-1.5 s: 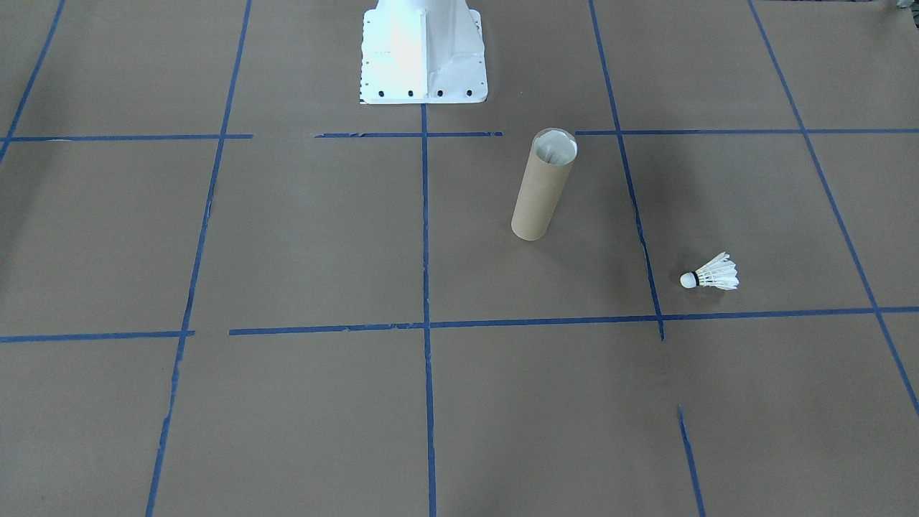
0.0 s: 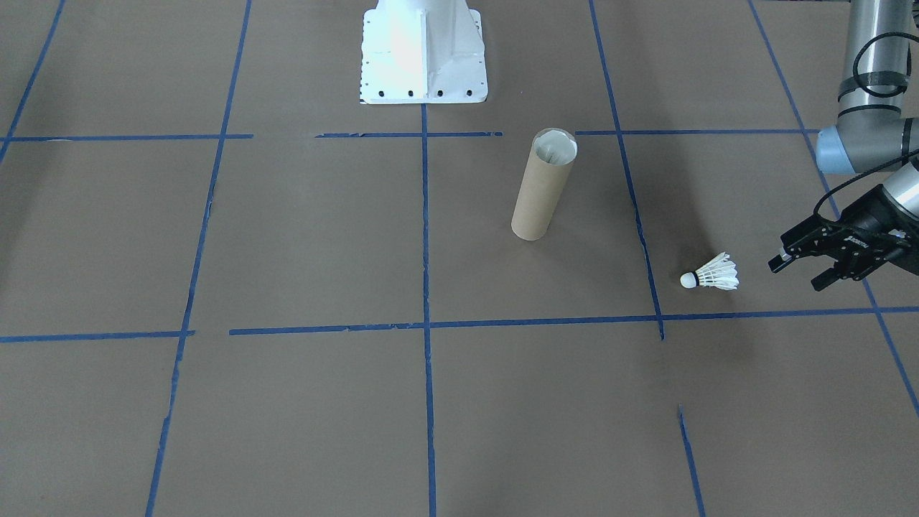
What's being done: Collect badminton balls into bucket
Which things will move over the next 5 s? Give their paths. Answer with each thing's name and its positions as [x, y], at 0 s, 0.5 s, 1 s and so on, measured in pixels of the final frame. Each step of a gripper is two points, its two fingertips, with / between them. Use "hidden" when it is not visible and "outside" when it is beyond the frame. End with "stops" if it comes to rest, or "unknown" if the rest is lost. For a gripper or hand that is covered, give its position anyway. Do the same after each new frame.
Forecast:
white feather shuttlecock: [712, 274] [712, 274] [712, 274] [712, 274] [712, 274] [712, 274] [708, 270] [703, 264] [699, 249] [696, 212] [681, 178]
black two-finger gripper: [773, 267]/[816, 286] [742, 270]/[779, 286] [717, 271]/[750, 283] [705, 270]/[734, 279] [701, 268]/[725, 274] [697, 266]/[717, 270] [696, 263]/[711, 266] [695, 260]/[705, 262] [693, 246]/[699, 248] [686, 208]/[693, 209] [667, 174]/[674, 174]

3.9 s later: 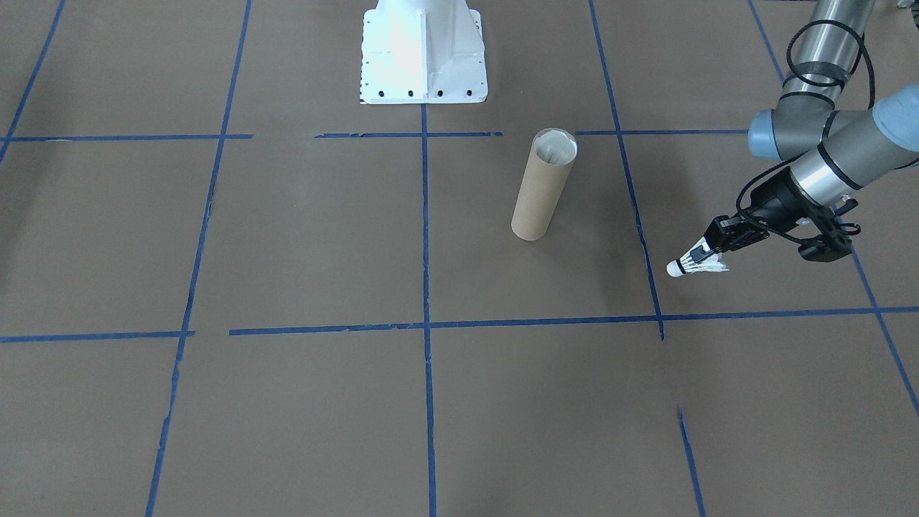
white feather shuttlecock: [699, 260] [697, 223] [692, 186] [654, 159] [616, 132] [591, 126] [575, 135] [567, 141] [562, 145] [558, 146] [554, 148]
black two-finger gripper: [695, 257]/[701, 260] [688, 219]/[695, 220] [679, 182]/[686, 182] [637, 156]/[645, 156] [595, 131]/[604, 131] [570, 127]/[579, 127] [556, 138]/[565, 138] [548, 147]/[557, 146] [547, 149]/[559, 146] [548, 148]/[568, 142] [561, 150]/[592, 140]

